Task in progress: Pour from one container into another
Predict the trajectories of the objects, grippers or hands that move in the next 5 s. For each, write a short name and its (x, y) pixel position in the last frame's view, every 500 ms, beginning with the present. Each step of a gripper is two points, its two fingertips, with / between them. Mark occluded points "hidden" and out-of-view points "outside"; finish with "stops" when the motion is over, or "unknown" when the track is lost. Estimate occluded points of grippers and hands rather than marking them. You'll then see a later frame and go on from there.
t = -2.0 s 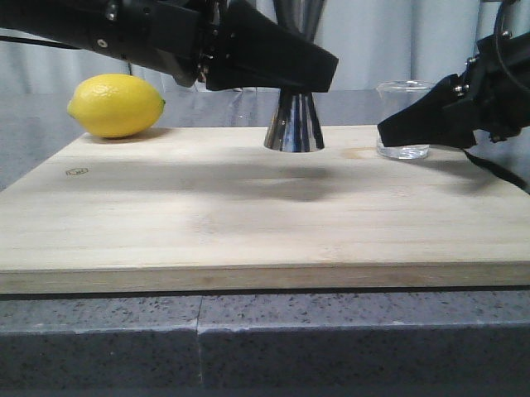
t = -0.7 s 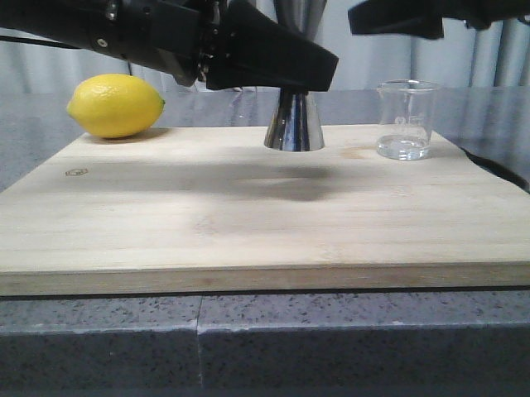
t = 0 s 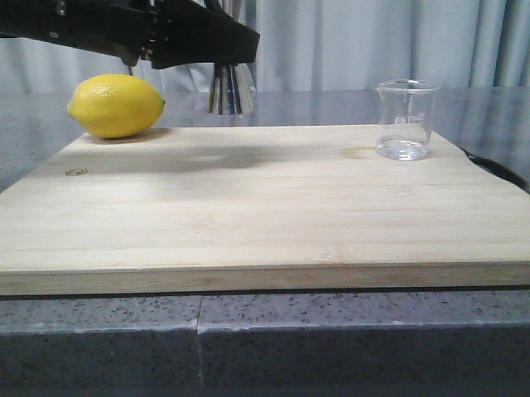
steel double-cone jigger: (229, 31) (210, 71) (205, 84) (204, 92) (203, 99) (203, 101) (202, 101) stops
robot's left gripper: (257, 45)/(259, 46) (241, 87)/(242, 89) (237, 101)/(239, 104) (237, 105)/(238, 108) (235, 115)/(237, 119) (235, 116)/(236, 120) (235, 115)/(236, 121) (233, 108)/(238, 122) (202, 99)/(206, 107) (159, 85)/(156, 87) outside

